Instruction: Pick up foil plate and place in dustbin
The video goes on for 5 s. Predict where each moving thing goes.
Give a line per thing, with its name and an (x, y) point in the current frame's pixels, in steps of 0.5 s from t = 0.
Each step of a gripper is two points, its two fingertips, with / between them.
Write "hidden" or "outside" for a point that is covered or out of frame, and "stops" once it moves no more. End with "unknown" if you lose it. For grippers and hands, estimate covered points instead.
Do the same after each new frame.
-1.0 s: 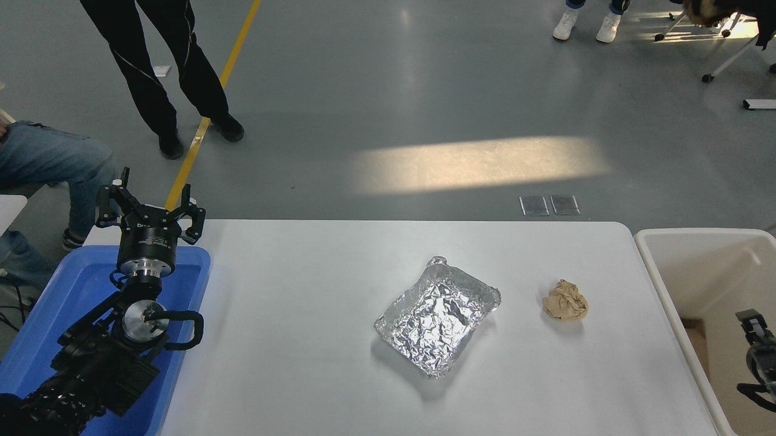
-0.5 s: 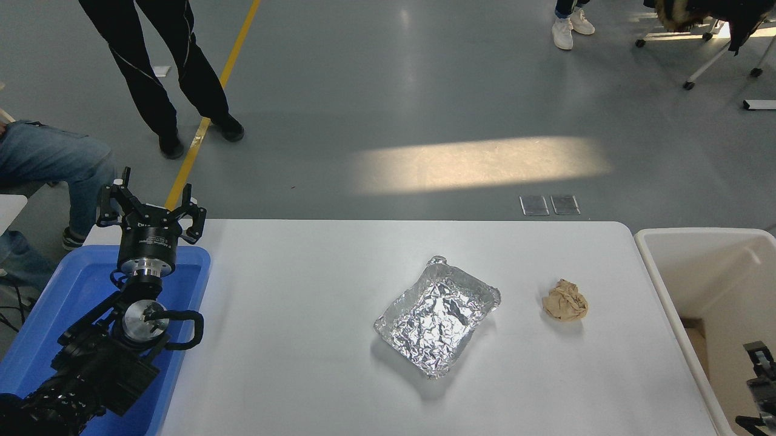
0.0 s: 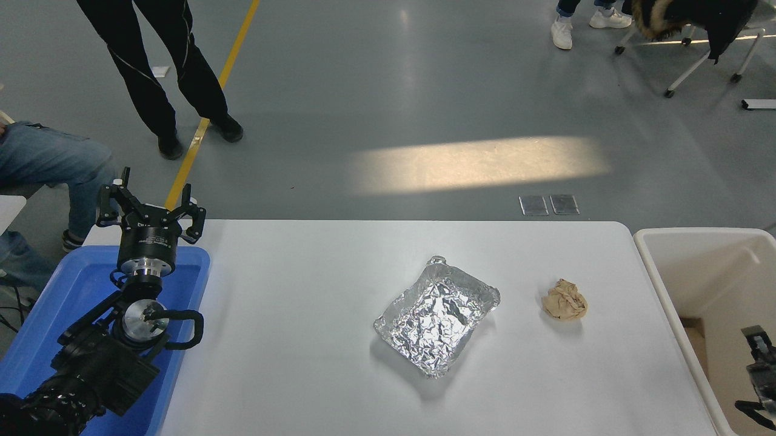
silver foil plate: (438, 317) (438, 317) (438, 317) (438, 317) (438, 317) (438, 317) (438, 317) (438, 317) (437, 317) (432, 298) (465, 235)
robot's right gripper: (762, 348)/outside (712, 294)/(754, 337) (636, 245)/(699, 273) (611, 184)/(688, 210) (601, 231)/(670, 258) (536, 291)/(584, 326) (489, 324)/(524, 360) (464, 327)/(486, 355) (465, 340)/(465, 340) (463, 320)/(463, 320) (510, 244)/(510, 244)

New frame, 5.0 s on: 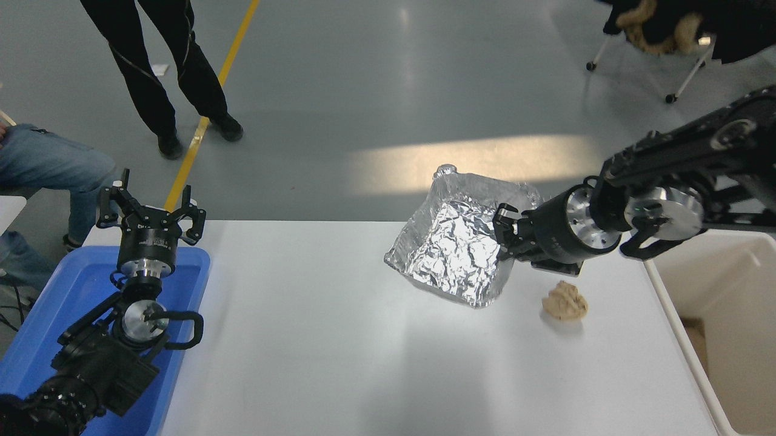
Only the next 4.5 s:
silver foil plate: (464, 236) (502, 197) (596, 209) (716, 253) (769, 338) hidden hidden hidden hidden hidden
robot's right gripper: (509, 245)/(509, 245) (545, 209)/(545, 209) (647, 226)/(647, 226) (770, 303)/(770, 303) outside outside outside (680, 237)/(735, 276) (577, 197)/(644, 227) unknown

